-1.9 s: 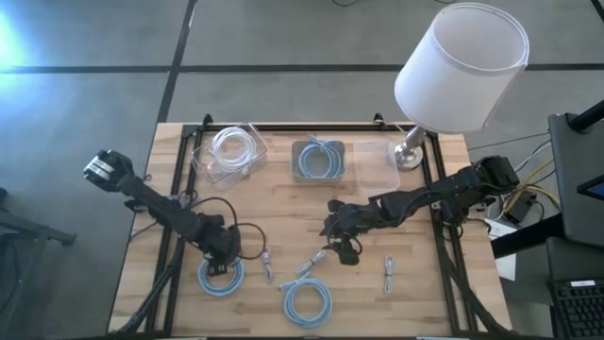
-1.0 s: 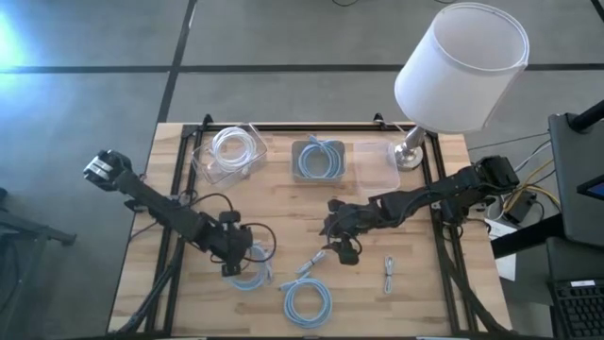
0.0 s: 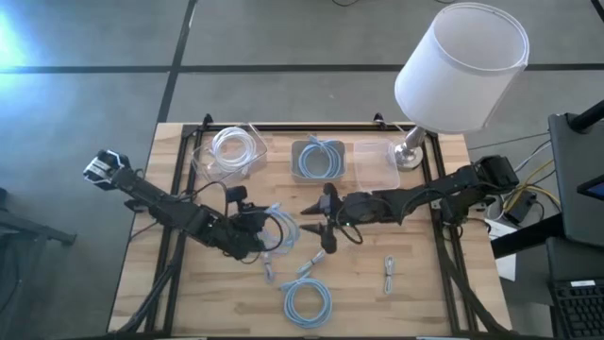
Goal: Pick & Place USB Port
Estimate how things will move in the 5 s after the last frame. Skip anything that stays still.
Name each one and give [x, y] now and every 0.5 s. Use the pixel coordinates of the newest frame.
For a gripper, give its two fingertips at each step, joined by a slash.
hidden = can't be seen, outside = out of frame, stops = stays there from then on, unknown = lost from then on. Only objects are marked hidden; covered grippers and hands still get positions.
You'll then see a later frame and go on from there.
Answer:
blue coiled cable: [278, 230] [284, 221] [290, 218] [295, 215] [298, 212] [299, 208] [303, 194] [308, 179] [313, 164] [315, 160] [316, 159]
robot's left gripper: [269, 207]/[270, 211] [274, 200]/[276, 203] [281, 200]/[283, 203] [287, 201]/[288, 204] [287, 201]/[289, 204] [287, 198]/[289, 205] [283, 197]/[287, 207] [282, 198]/[286, 207] [282, 197]/[287, 206] stops
robot's right gripper: [300, 226]/[301, 213] [298, 220]/[299, 207] [300, 212]/[303, 199] [301, 210]/[304, 199] [302, 206]/[303, 204] [305, 205]/[306, 204] [311, 188]/[312, 186] [316, 161]/[316, 159] [321, 161]/[321, 159] [318, 161]/[318, 158] [322, 153]/[324, 146]

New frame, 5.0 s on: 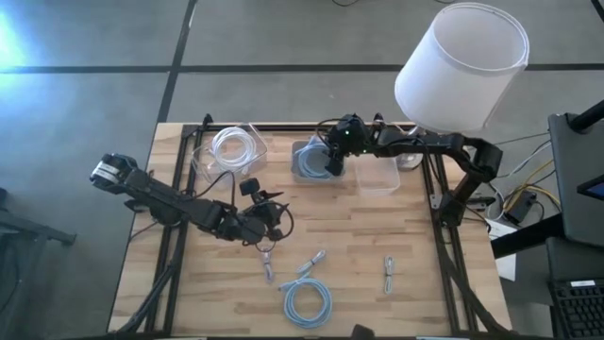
blue coiled cable: [307, 302] [307, 302] [307, 302] [307, 302] [307, 302] [305, 302] [299, 302] [296, 284] [300, 241] [305, 200] [315, 173]
robot's left gripper: [283, 192]/[287, 202] [282, 190]/[287, 199] [283, 189]/[287, 199] [291, 218]/[293, 229] [302, 263]/[301, 274] [303, 276]/[303, 286] [295, 277]/[296, 286] [293, 277]/[293, 279] [288, 241]/[288, 243] [295, 171]/[296, 173] [304, 140]/[305, 142]
robot's right gripper: [322, 153]/[324, 146] [324, 142]/[328, 135] [318, 146]/[322, 138] [309, 178]/[311, 169] [309, 201]/[309, 191] [310, 202]/[310, 192] [310, 202]/[310, 192] [317, 206]/[317, 196] [340, 215]/[341, 205] [348, 231]/[350, 222] [345, 232]/[347, 224]

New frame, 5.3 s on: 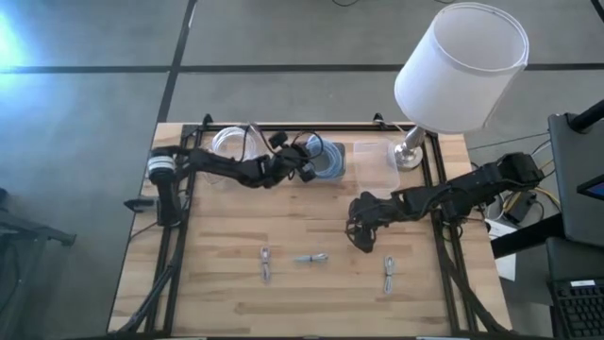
small grey USB cable: [311, 258] [311, 258] [311, 258] [311, 258] [311, 258] [311, 258] [311, 258] [311, 258] [312, 257] [328, 230] [350, 193]
robot's left gripper: [306, 144]/[307, 146] [304, 146]/[306, 149] [302, 145]/[307, 154] [302, 151]/[308, 161] [306, 180]/[308, 191] [303, 186]/[305, 197] stops
robot's right gripper: [345, 232]/[346, 224] [345, 232]/[346, 224] [342, 232]/[342, 223] [330, 233]/[330, 224] [319, 246]/[318, 237] [316, 251]/[315, 244] [319, 260]/[317, 251] [319, 261]/[317, 252] [319, 258]/[318, 255] [333, 234]/[333, 231] [366, 182]/[367, 179]

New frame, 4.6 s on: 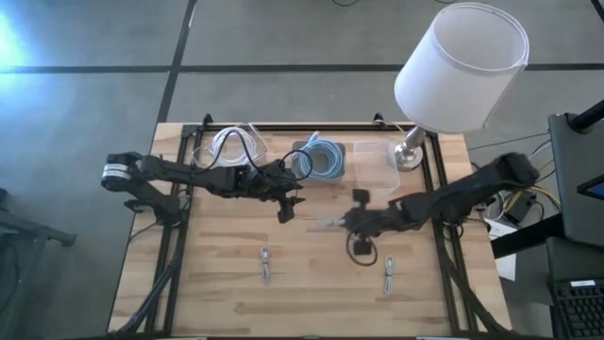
small grey USB cable: [332, 223] [354, 186] [367, 163] hidden hidden hidden hidden hidden [373, 172] stops
robot's right gripper: [340, 224]/[340, 221] [369, 177]/[371, 174] [371, 172]/[373, 170] [374, 174]/[376, 172] [375, 174]/[379, 170] [374, 175]/[380, 169] [367, 171]/[374, 164] [360, 186]/[366, 178] [374, 227]/[381, 220] [386, 268]/[394, 264] [383, 278]/[392, 275]

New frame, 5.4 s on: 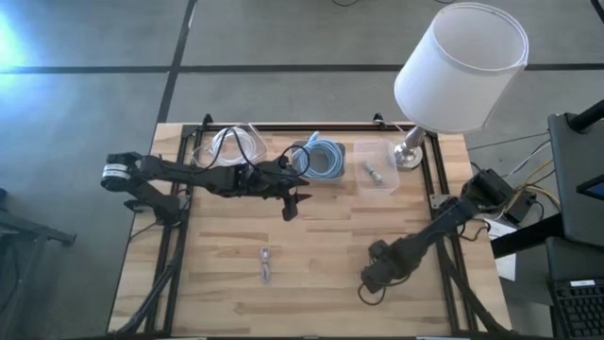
robot's left gripper: [309, 183]/[311, 194] [308, 183]/[311, 194] [308, 184]/[311, 194] [308, 184]/[311, 194] [308, 184]/[310, 194] [307, 184]/[309, 195] [307, 185]/[309, 196] [297, 204]/[298, 213] [279, 230]/[282, 239] [265, 246]/[271, 254] [262, 253]/[269, 259]
robot's right gripper: [381, 275]/[388, 271] [376, 259]/[378, 257] [380, 194]/[382, 193] [380, 164]/[383, 163] [376, 169]/[379, 168] [376, 170]/[380, 168] [370, 177]/[376, 173] [361, 182]/[367, 176] [359, 186]/[365, 179] stops

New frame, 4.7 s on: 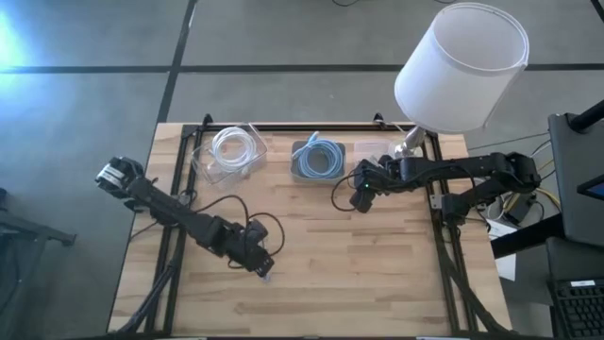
small lilac USB cable: [265, 265] hidden hidden hidden hidden hidden [327, 205] [329, 212] hidden hidden [333, 212]
robot's left gripper: [263, 250]/[269, 257] [260, 257]/[267, 263] [259, 256]/[267, 261] [264, 248]/[268, 251] [290, 227]/[291, 229] [324, 212]/[324, 214] [327, 204]/[327, 206] [331, 212]/[331, 214] stops
robot's right gripper: [359, 188]/[364, 181] [360, 189]/[365, 181] [360, 189]/[365, 182] [355, 188]/[360, 181] [347, 204]/[349, 199] [355, 211]/[357, 204] [344, 219]/[346, 211] [329, 222]/[332, 210] [319, 223]/[321, 211] [324, 219]/[324, 215] [329, 218]/[329, 216]

